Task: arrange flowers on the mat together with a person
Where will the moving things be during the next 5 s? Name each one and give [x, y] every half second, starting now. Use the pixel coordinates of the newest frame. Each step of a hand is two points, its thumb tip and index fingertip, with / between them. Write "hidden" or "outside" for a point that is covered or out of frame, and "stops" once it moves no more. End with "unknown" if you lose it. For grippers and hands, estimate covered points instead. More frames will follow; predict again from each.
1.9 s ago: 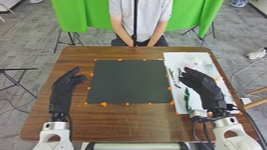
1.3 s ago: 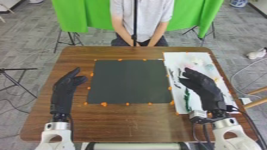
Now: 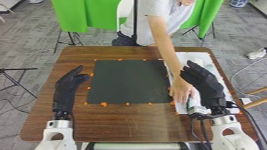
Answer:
bright green leafy stem: [188, 100] [135, 97] [110, 95] [105, 93] stops
olive green three-branched sprig: hidden hidden hidden [217, 97] [217, 97] [217, 97] [217, 97] [217, 97] [217, 97] [217, 97] [213, 92]
left robot hand: [90, 76]/[82, 66] [93, 75]/[87, 64] [94, 75]/[88, 64] [94, 76]/[88, 66] [94, 76]/[88, 66] [93, 76]/[86, 66] [92, 76]/[85, 66] [91, 77]/[85, 67] [91, 79]/[85, 69] stops
right robot hand: [181, 74]/[188, 61] [179, 73]/[186, 61] [178, 74]/[184, 63] [177, 76]/[183, 66] [176, 77]/[182, 66] [176, 77]/[182, 66] [194, 77]/[200, 64] [208, 82]/[215, 70] [212, 92]/[221, 83] [215, 103]/[227, 96] [216, 101]/[225, 99]
human hand (person's right) on the left: [193, 96]/[186, 102] [138, 90]/[133, 94] [112, 88]/[107, 90] [108, 88]/[103, 89] [117, 91]/[109, 89] [150, 51]/[148, 52] [150, 36]/[150, 39] outside outside outside outside

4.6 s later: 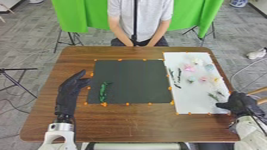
olive green three-branched sprig: [217, 97] [212, 90] [207, 84] [183, 72] [145, 73] [131, 81] [126, 84] [122, 87] stops
left robot hand: [91, 80]/[85, 70] [91, 81]/[86, 71] [92, 81]/[87, 71] [84, 82]/[78, 72] [77, 84]/[71, 74] [77, 86]/[71, 75] [77, 86]/[71, 76] [78, 86]/[73, 76] stops
right robot hand: [216, 105]/[229, 99] [216, 100]/[225, 99] [216, 95]/[221, 99] [189, 76]/[194, 81] [150, 77]/[154, 82] [133, 86]/[138, 90] [127, 89]/[132, 94] [125, 92]/[129, 96] stops

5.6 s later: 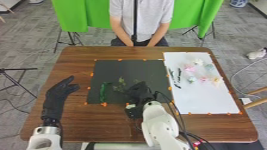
dark green forked stem: [175, 78] [175, 78] [175, 78] [175, 78] [175, 78] [175, 78] [175, 78] [169, 80] [159, 85] [152, 88] [149, 90]
left robot hand: [79, 87]/[73, 76] [79, 87]/[73, 76] [79, 86]/[73, 76] [79, 86]/[73, 76] [79, 85]/[74, 75] [79, 84]/[73, 73] [73, 80]/[66, 71] [68, 79]/[61, 70] [67, 79]/[58, 71] stops
right robot hand: [125, 91]/[131, 91] [131, 88]/[135, 85] [138, 85]/[139, 78] [144, 82]/[143, 72] [197, 59]/[205, 48] [226, 77]/[242, 61] [222, 89]/[233, 77] [220, 88]/[229, 76] [215, 86]/[222, 74] [214, 86]/[220, 74] [218, 89]/[225, 78]
human hand (person's right) on the left: outside outside outside outside outside outside [150, 42]/[149, 46] [151, 54]/[149, 57] [151, 72]/[148, 75] [154, 83]/[150, 84] [158, 81]/[155, 81]

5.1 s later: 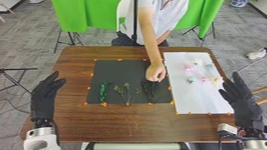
light blue flower: [191, 79] [191, 79] [191, 79] [191, 79] [191, 79] [179, 73] [166, 66] [138, 65] [95, 73] [83, 81] [86, 83]
left robot hand: [66, 80]/[58, 72] [67, 80]/[60, 72] [69, 80]/[61, 71] [71, 80]/[63, 71] [73, 80]/[65, 71] [68, 81]/[60, 72] [63, 82]/[55, 73] [57, 84]/[50, 76] [54, 86]/[47, 79] [59, 84]/[52, 76] [62, 84]/[55, 75]
right robot hand: [219, 90]/[226, 79] [207, 93]/[217, 75] [200, 88]/[209, 74] [192, 84]/[200, 73] [185, 80]/[191, 72] [174, 74]/[179, 67] [163, 67]/[166, 61] [136, 66]/[137, 60] [92, 73]/[89, 65] [80, 80]/[76, 71] [84, 82]/[80, 74]
human hand (person's right) on the left: [159, 81]/[156, 80] [155, 40]/[152, 44] outside outside outside outside outside outside outside outside outside

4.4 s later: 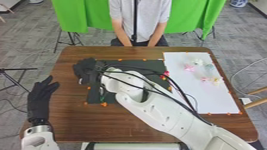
light blue flower: [82, 80] [86, 83] [89, 85] [92, 87] stops
left robot hand: [59, 84]/[52, 76] [61, 84]/[54, 76] [64, 83]/[57, 75] [66, 84]/[59, 75] [65, 85]/[58, 77] [64, 86]/[57, 78] [67, 87]/[61, 78] [69, 86]/[63, 78] [71, 86]/[65, 77] stops
right robot hand: [79, 80]/[75, 70] [83, 82]/[79, 73] [86, 84]/[83, 76] [96, 81]/[93, 73] [127, 57]/[125, 46] [159, 32]/[156, 18] [209, 57]/[220, 45] [212, 76]/[221, 69] [210, 78]/[218, 70] stops
human hand (person's right) on the left: outside outside outside outside outside outside outside outside [196, 51]/[194, 56] [189, 76]/[185, 78] [113, 76]/[108, 76]

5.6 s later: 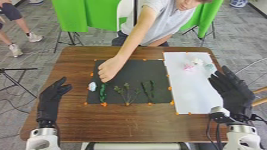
pale yellow flower: hidden hidden [216, 80] [216, 80] [216, 80] [217, 82] [217, 83] [205, 69] [162, 57] [135, 72] [118, 81]
right robot hand: [209, 79]/[217, 71] [210, 79]/[220, 69] [214, 79]/[223, 67] [214, 75]/[222, 63] [213, 75]/[222, 65] [214, 80]/[220, 73] [214, 79]/[217, 78] [202, 65]/[205, 65] [161, 53]/[163, 52] [133, 69]/[132, 66] [116, 78]/[114, 74]
human hand (person's right) on the left: [107, 80]/[103, 81] [139, 53]/[138, 56] [156, 35]/[156, 39] outside outside outside outside outside outside outside outside

